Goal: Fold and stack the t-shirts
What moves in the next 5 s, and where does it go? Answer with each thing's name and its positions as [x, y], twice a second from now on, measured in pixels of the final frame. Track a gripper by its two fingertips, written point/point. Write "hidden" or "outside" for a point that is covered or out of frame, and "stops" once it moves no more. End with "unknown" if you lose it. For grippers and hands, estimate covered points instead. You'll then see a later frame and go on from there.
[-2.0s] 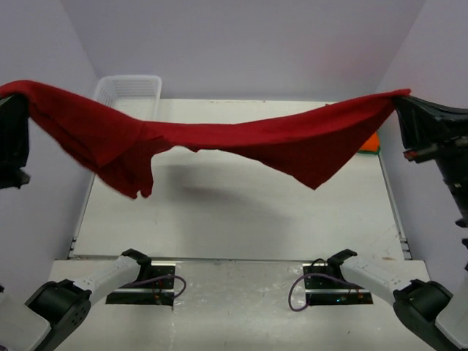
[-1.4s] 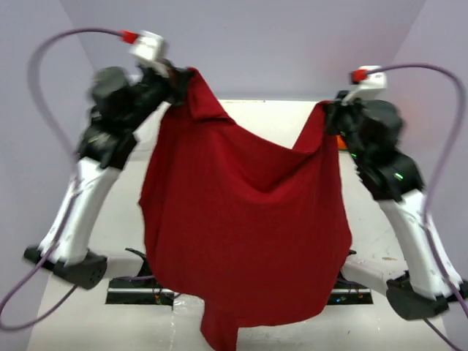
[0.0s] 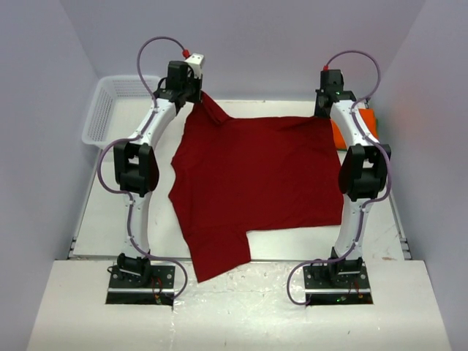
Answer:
dark red t-shirt: [252, 179] [252, 181] [252, 184] [252, 188] [252, 192] stops
robot's left gripper: [200, 94]/[200, 94] [206, 125]/[206, 125] [197, 126]/[197, 126] [192, 153]/[192, 153] [196, 153]/[196, 153] [198, 174]/[198, 174] [182, 183]/[188, 181] [193, 155]/[193, 155] [182, 158]/[183, 158] [182, 164]/[182, 164] [177, 163]/[177, 163]
robot's right gripper: [324, 115]/[324, 115] [325, 122]/[325, 122] [329, 130]/[329, 130] [331, 143]/[331, 143] [336, 144]/[336, 144] [336, 144]/[336, 144] [329, 148]/[340, 151] [269, 136]/[283, 137] [231, 167]/[238, 166] [219, 177]/[226, 176] [222, 180]/[228, 179]

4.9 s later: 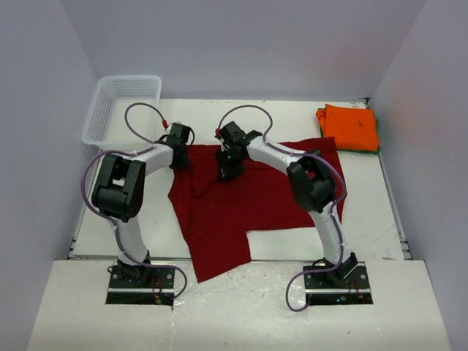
dark red t-shirt: [252, 195] [246, 192] stops
robot's left gripper: [179, 166]/[179, 166] [172, 159]/[172, 159] [183, 140]/[188, 140] [220, 162]/[222, 162] [221, 173]/[223, 174] [213, 168]/[215, 169] [209, 168]/[212, 169] [209, 172]/[212, 173] stops
robot's right gripper: [221, 181]/[227, 179] [233, 179]/[242, 177] [248, 178]/[258, 176] [299, 126]/[313, 129] [295, 133]/[308, 136] [294, 136]/[307, 139] [294, 137]/[306, 140] [292, 138]/[305, 141] stops

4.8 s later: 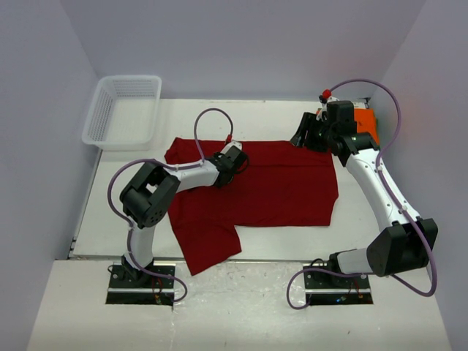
robot's left gripper: [209, 173]/[213, 175] [209, 171]/[211, 172] [209, 171]/[210, 171] [207, 165]/[210, 166] [209, 167]/[210, 168] [210, 168]/[210, 168] [222, 174]/[222, 174] [225, 182]/[225, 182] [220, 181]/[223, 182] [210, 153]/[210, 153] [200, 161]/[200, 161]
robot's right gripper: [292, 140]/[304, 143] [291, 141]/[303, 143] [290, 141]/[303, 144] [289, 141]/[301, 144] [289, 141]/[301, 144] [289, 142]/[301, 145] [289, 142]/[301, 145] [288, 142]/[301, 145] [287, 142]/[300, 145] [277, 147]/[290, 148] [279, 148]/[292, 149]

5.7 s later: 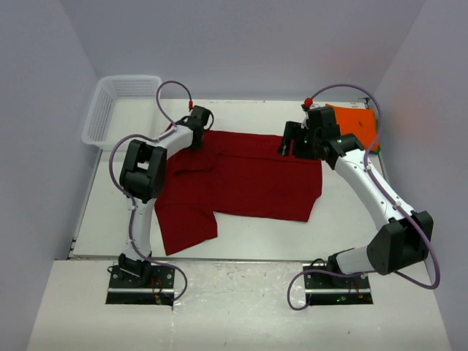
robot's left gripper: [190, 148]/[190, 148] [182, 141]/[191, 141] [235, 155]/[238, 156] [264, 188]/[272, 194] [266, 203]/[274, 209] [272, 207]/[272, 207] [277, 190]/[277, 190] [253, 176]/[253, 176] [250, 173]/[261, 179] [282, 194]/[290, 202] [270, 197]/[280, 206]
robot's right gripper: [278, 151]/[296, 153] [279, 176]/[297, 178] [290, 190]/[309, 196] [318, 166]/[337, 178] [323, 160]/[342, 171] [320, 162]/[339, 172] [309, 178]/[327, 187] [304, 191]/[313, 195] [292, 193]/[307, 199] [309, 168]/[325, 176] [319, 161]/[336, 170]

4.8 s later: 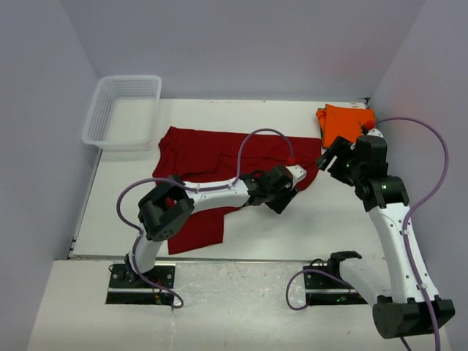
robot's left gripper: [276, 198]/[286, 206] [271, 194]/[281, 202] [278, 198]/[278, 198] [294, 199]/[294, 199] [307, 210]/[307, 210] [299, 203]/[299, 203] [274, 180]/[277, 181] [269, 169]/[279, 173] [238, 171]/[245, 173] [224, 167]/[230, 168] [215, 170]/[222, 171]
robot's right gripper: [317, 159]/[334, 169] [318, 162]/[335, 171] [318, 163]/[336, 172] [320, 162]/[338, 172] [322, 163]/[340, 173] [328, 164]/[347, 174] [315, 168]/[335, 177] [297, 177]/[308, 181] [274, 160]/[285, 163] [267, 167]/[277, 169] [266, 169]/[274, 170]

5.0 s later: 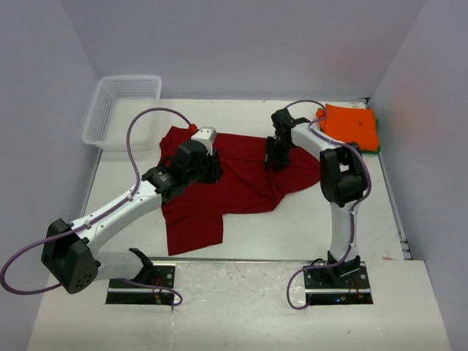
robot's left gripper: [215, 170]/[222, 171] [211, 181]/[218, 182] [209, 186]/[216, 187] [211, 188]/[218, 189] [212, 189]/[219, 191] [213, 189]/[219, 190] [211, 188]/[218, 189] [188, 212]/[196, 211] [188, 227]/[188, 227] [190, 227]/[190, 227] [194, 211]/[194, 211]
robot's right gripper: [266, 169]/[274, 170] [269, 169]/[270, 169] [271, 169]/[271, 169] [276, 176]/[276, 176] [276, 194]/[276, 194] [272, 190]/[278, 191] [274, 185]/[274, 185] [274, 177]/[274, 177] [269, 180]/[269, 180] stops

